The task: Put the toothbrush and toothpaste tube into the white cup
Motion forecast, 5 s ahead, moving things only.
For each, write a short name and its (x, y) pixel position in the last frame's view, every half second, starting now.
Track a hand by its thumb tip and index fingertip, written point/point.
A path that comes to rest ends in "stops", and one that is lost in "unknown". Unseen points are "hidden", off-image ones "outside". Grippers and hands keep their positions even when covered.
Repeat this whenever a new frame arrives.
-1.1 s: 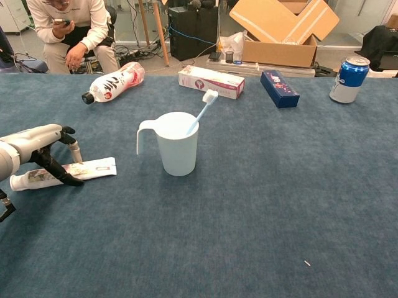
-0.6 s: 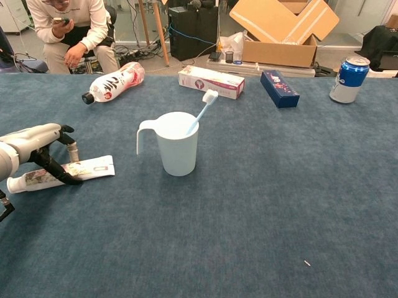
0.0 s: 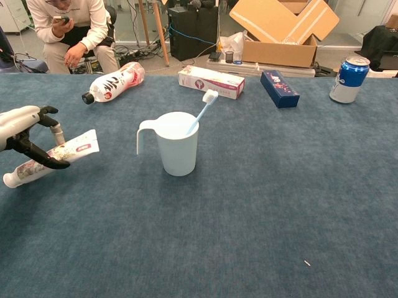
white toothpaste tube: (53, 159) (39, 130) (40, 114) (76, 79) (96, 47) (132, 48) (160, 55) (173, 68) (172, 83) (168, 100) (166, 113)
robot hand: (68, 165)/(62, 146) (49, 137)/(37, 117) (48, 119)/(32, 102) (84, 86)/(67, 61) (105, 55)/(86, 26) (141, 52)/(123, 26) (170, 58)/(153, 34) (184, 73)/(167, 51) (183, 89)/(167, 67) (177, 103)/(160, 82) (173, 115)/(157, 96)
human hand on the right: (65, 60)/(67, 66) (65, 60)/(67, 66) (65, 60)/(67, 66) (66, 60)/(68, 66) (65, 60)/(67, 66) (65, 60)/(67, 66) outside outside outside (66, 12)/(57, 12) (65, 8)/(58, 10)

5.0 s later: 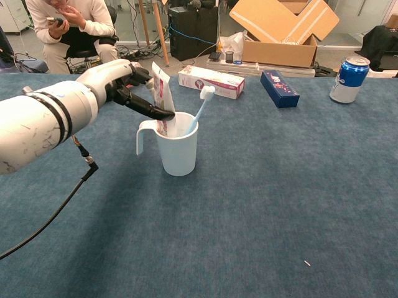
white toothpaste tube: (166, 113) (167, 120) (168, 125) (168, 125) (165, 122) stops
light blue toothbrush: (193, 123) (192, 127) (192, 129) (192, 128) (189, 124) (186, 120) (188, 124) (189, 126) stops
robot hand: (173, 115)/(157, 96) (175, 123)/(158, 104) (175, 128)/(159, 109) (173, 127)/(159, 107) (169, 121)/(162, 102) (166, 116)/(169, 97) (170, 115)/(172, 97) (175, 118)/(175, 94) (182, 125)/(173, 83) (174, 119)/(164, 72) (146, 117)/(139, 64)
human hand on the left: (67, 22)/(57, 22) (67, 22)/(57, 22) (67, 22)/(57, 22) (68, 22)/(59, 22) (69, 23)/(60, 23) (70, 26)/(61, 27) (71, 33)/(62, 35) (70, 40)/(66, 45) (63, 43)/(72, 52) (63, 46)/(69, 56) (62, 48)/(66, 56)
human hand on the right: (65, 8)/(58, 10) (66, 8)/(59, 10) (67, 8)/(60, 10) (67, 8)/(60, 10) (67, 8)/(59, 10) (68, 10)/(59, 12) (72, 17)/(68, 19) (79, 37)/(81, 43) (82, 48)/(78, 53) (76, 50)/(72, 59) (74, 47)/(70, 57)

